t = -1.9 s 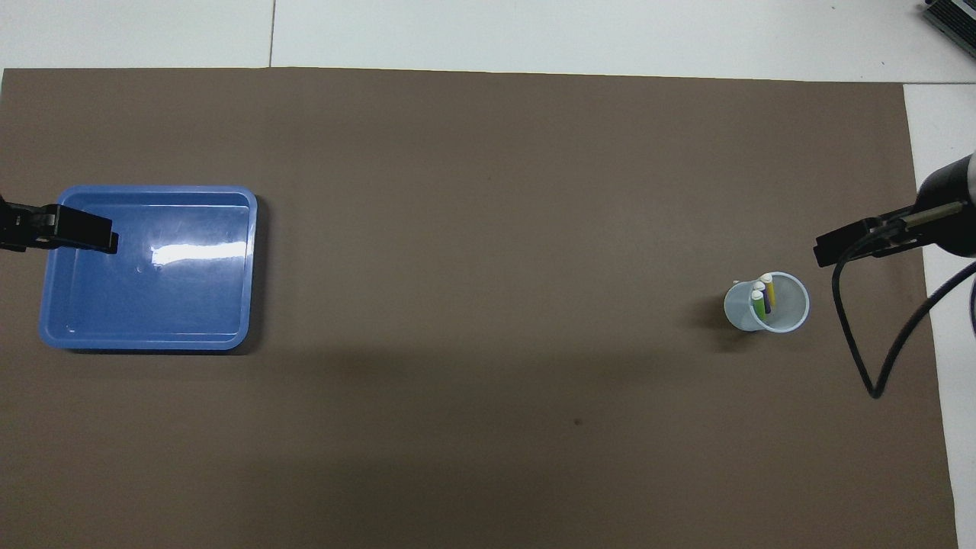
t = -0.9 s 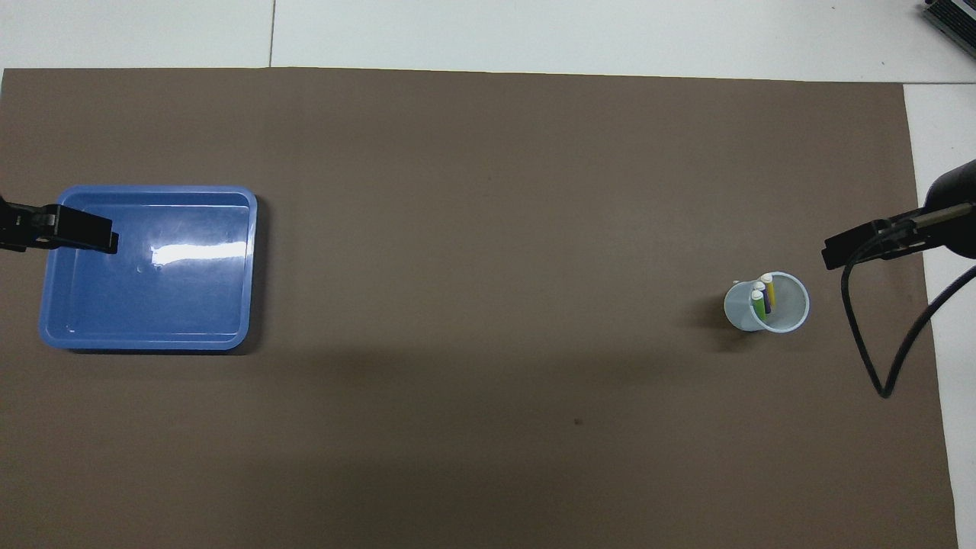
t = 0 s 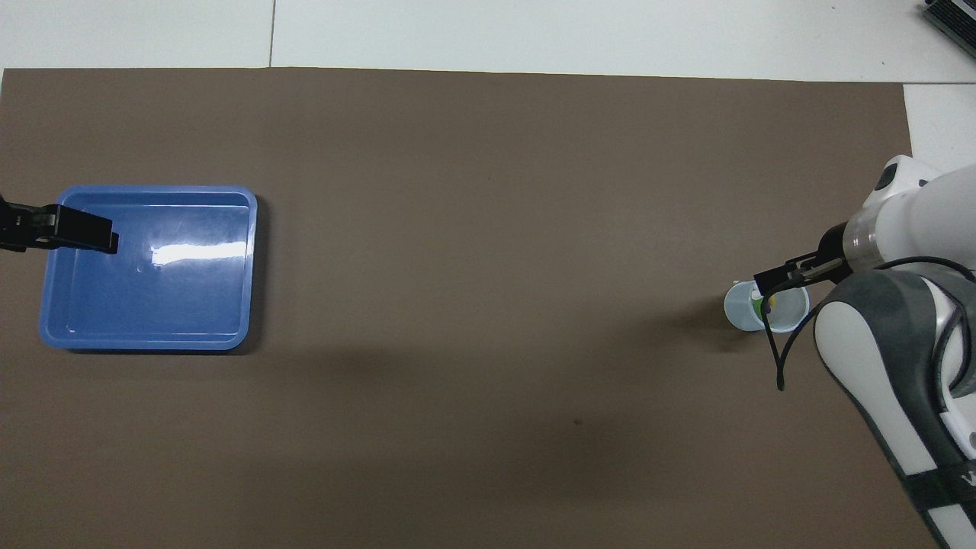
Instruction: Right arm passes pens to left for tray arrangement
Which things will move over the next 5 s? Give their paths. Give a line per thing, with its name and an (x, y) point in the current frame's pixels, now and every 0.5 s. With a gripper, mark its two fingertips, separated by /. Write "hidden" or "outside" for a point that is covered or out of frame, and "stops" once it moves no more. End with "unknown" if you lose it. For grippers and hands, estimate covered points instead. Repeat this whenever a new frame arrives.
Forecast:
purple pen: (764, 300) hidden hidden hidden hidden (771, 299) (771, 293) (707, 285) (579, 277) (486, 277) (422, 278)
robot's left gripper: (108, 242)/(21, 241) (108, 242)/(21, 241) (106, 242)/(19, 241) (101, 242)/(14, 242) (107, 242)/(20, 241) (117, 251)/(31, 249) (181, 280)/(107, 288) (240, 266)/(190, 310) (295, 230)/(281, 301) (308, 198)/(334, 273) (340, 212)/(372, 284)
robot's right gripper: (823, 264)/(762, 283) (799, 291)/(744, 298) (774, 289)/(728, 291) (772, 297)/(737, 298) (773, 296)/(758, 297) (781, 293)/(769, 296) (810, 269)/(797, 275) (739, 267)/(724, 271) (608, 263)/(596, 258) (484, 266)/(474, 256) (460, 280)/(450, 269)

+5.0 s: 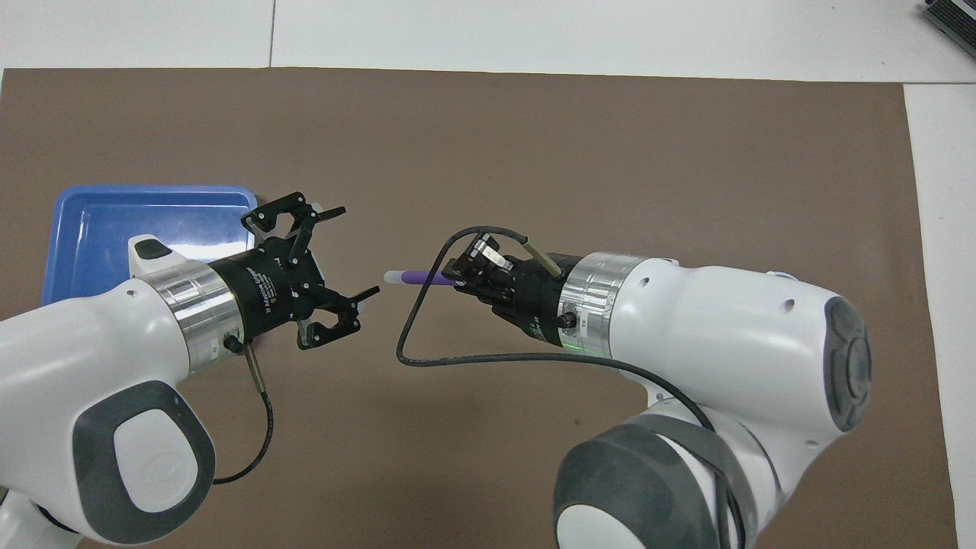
purple pen: (422, 278) (421, 281) (415, 285) (417, 286) (415, 292) (416, 296) (391, 320) (317, 346) (227, 349) (183, 338) (192, 308)
robot's left gripper: (339, 211)/(371, 283) (383, 237)/(408, 303) (411, 251)/(431, 312) (417, 260)/(429, 298) (420, 277)/(423, 291) (420, 282)/(423, 297) (415, 299)/(416, 314) (323, 330)/(315, 341) (228, 341)/(216, 345) (195, 335)/(183, 335) (203, 302)/(192, 303)
robot's right gripper: (460, 280)/(450, 269) (455, 284)/(445, 274) (452, 287)/(441, 277) (452, 287)/(441, 277) (452, 288)/(441, 277) (464, 290)/(443, 268) (592, 303)/(531, 282) (752, 277)/(690, 302) (776, 282)/(740, 304) (773, 269)/(747, 289) (769, 261)/(744, 281)

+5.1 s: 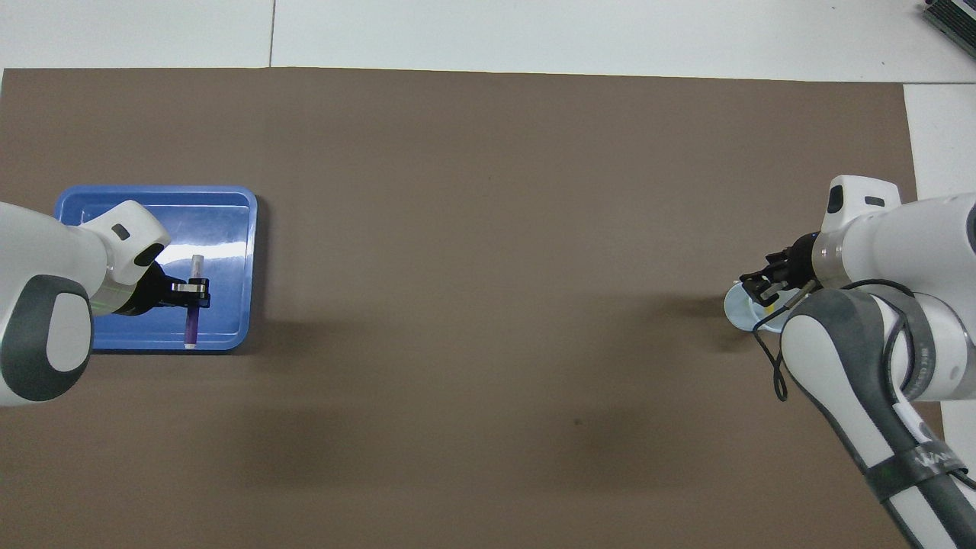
purple pen: (194, 302) (201, 279) stops
yellow pen: (769, 296) (769, 296) (769, 296) (769, 296) (769, 296) (769, 296) (769, 296) (771, 291) (768, 272) (683, 275) (569, 286)
green pen: hidden (761, 296) (761, 296) (761, 297) (763, 303) (766, 313) (763, 310) (761, 303) (767, 292) (784, 299) (784, 299)
robot's left gripper: (204, 298)/(193, 298) (211, 275)/(201, 276) (211, 270)/(200, 270) (215, 271)/(195, 270) (229, 267)/(185, 269) (220, 252)/(167, 255) (220, 245)/(164, 252) (242, 221)/(187, 248) (241, 195)/(197, 245) (252, 173)/(230, 247) (298, 172)/(300, 252)
robot's right gripper: (770, 261)/(746, 280) (780, 264)/(755, 283) (775, 272)/(755, 286) (773, 276)/(753, 290) (770, 279)/(754, 290) (764, 291)/(749, 301) (763, 288)/(753, 294) (771, 276)/(762, 282) (789, 235)/(778, 244) (703, 245)/(691, 250) (599, 260)/(587, 256)

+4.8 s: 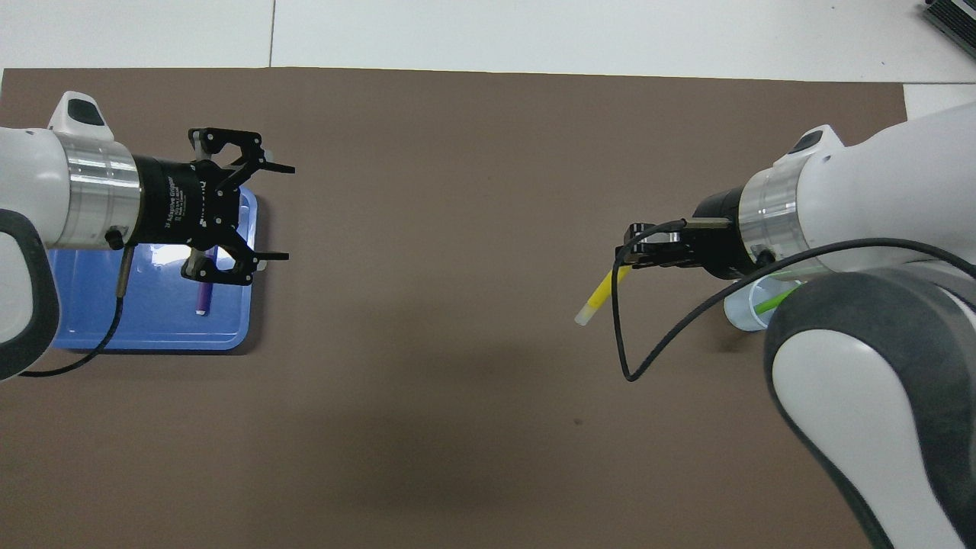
yellow pen: (604, 290) (506, 281) (439, 271) (440, 275) (441, 278) (442, 280) (444, 283) (446, 291) (402, 319) (272, 342) (175, 342)
robot's left gripper: (287, 171)/(282, 250) (318, 176)/(329, 255) (351, 211)/(370, 285) (414, 233)/(434, 307) (436, 245)/(457, 311) (447, 264)/(454, 286) (448, 268)/(452, 282) (451, 280)/(453, 294) (416, 311)/(413, 324) (283, 336)/(274, 343) (178, 348)/(166, 349)
robot's right gripper: (631, 259)/(619, 258) (543, 260)/(533, 252) (486, 264)/(479, 253) (483, 268)/(475, 257) (477, 273)/(470, 262) (478, 273)/(470, 263) (478, 275)/(470, 264) (492, 288)/(465, 255) (638, 296)/(580, 292) (765, 284)/(713, 322) (822, 271)/(779, 313)

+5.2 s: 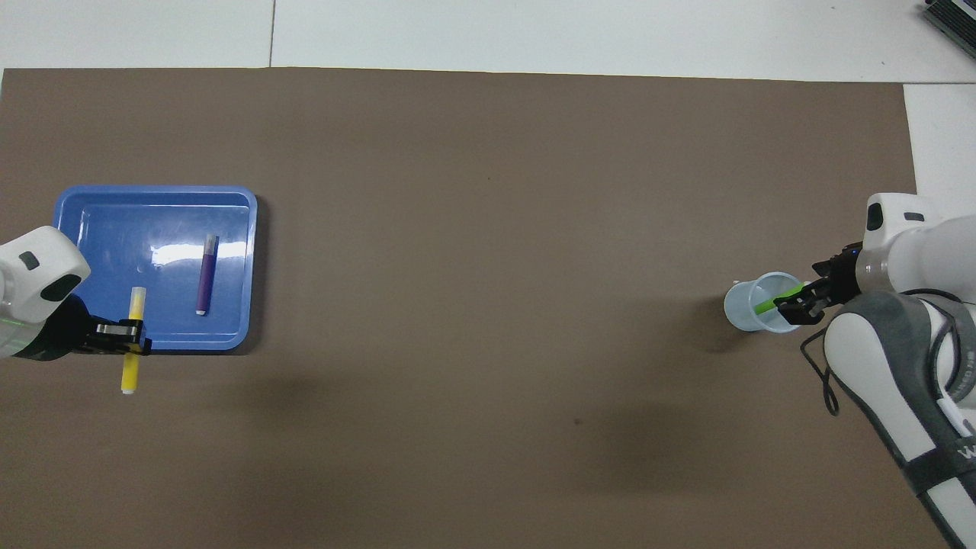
yellow pen: (133, 340) (128, 317) (139, 303) (157, 294) (164, 288) stops
green pen: (784, 299) (784, 299) (782, 303) (783, 302) (783, 300) (783, 299) (784, 296) (781, 293) (713, 296) (567, 294) (469, 271)
robot's left gripper: (142, 345)/(130, 345) (136, 321)/(124, 321) (148, 306)/(137, 306) (167, 296)/(157, 297) (171, 292)/(161, 293) (188, 286)/(148, 288) (179, 269)/(125, 277) (182, 256)/(126, 271) (215, 220)/(168, 261) (263, 191)/(240, 258) (308, 187)/(308, 262)
robot's right gripper: (816, 271)/(780, 303) (806, 274)/(781, 297) (803, 282)/(794, 290) (814, 280)/(789, 302) (815, 286)/(797, 301) (811, 289)/(801, 297) (813, 293)/(805, 300) (822, 276)/(813, 285) (743, 283)/(732, 288) (601, 287)/(589, 284) (501, 279)/(490, 272)

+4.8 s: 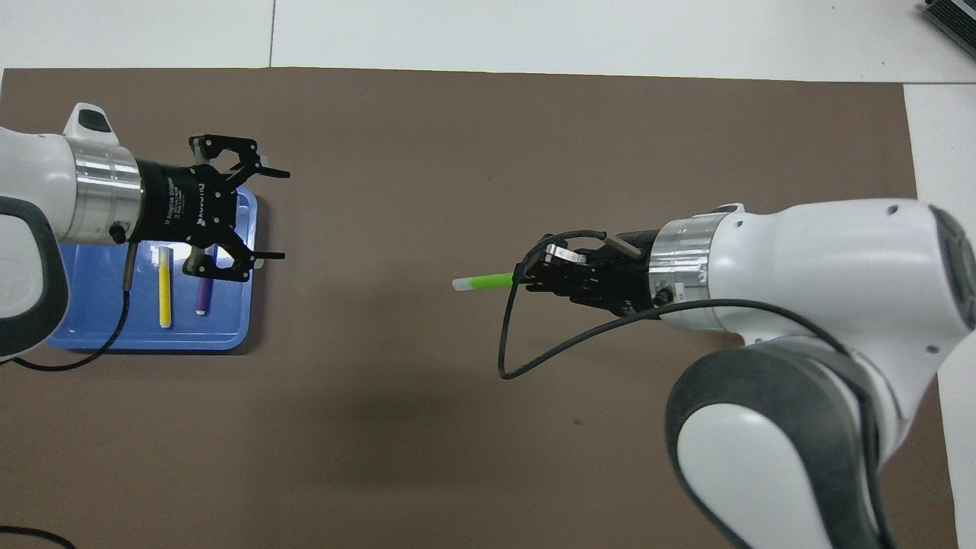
green pen: (493, 281) (427, 255) (411, 270) (408, 275) (415, 267) (415, 270) (413, 273) (412, 277) (393, 289) (310, 317) (178, 348)
robot's left gripper: (283, 176)/(279, 250) (338, 207)/(345, 283) (372, 205)/(389, 279) (401, 216)/(418, 282) (412, 239)/(418, 271) (414, 257)/(417, 276) (414, 260)/(416, 277) (416, 264)/(417, 278) (394, 274)/(394, 288) (311, 301)/(305, 314) (180, 337)/(169, 343)
robot's right gripper: (529, 282)/(517, 275) (464, 269)/(455, 259) (447, 283)/(439, 274) (441, 291)/(433, 281) (442, 290)/(434, 280) (446, 287)/(438, 278) (448, 286)/(440, 277) (458, 296)/(432, 264) (539, 290)/(488, 266) (634, 290)/(575, 295) (763, 285)/(704, 310)

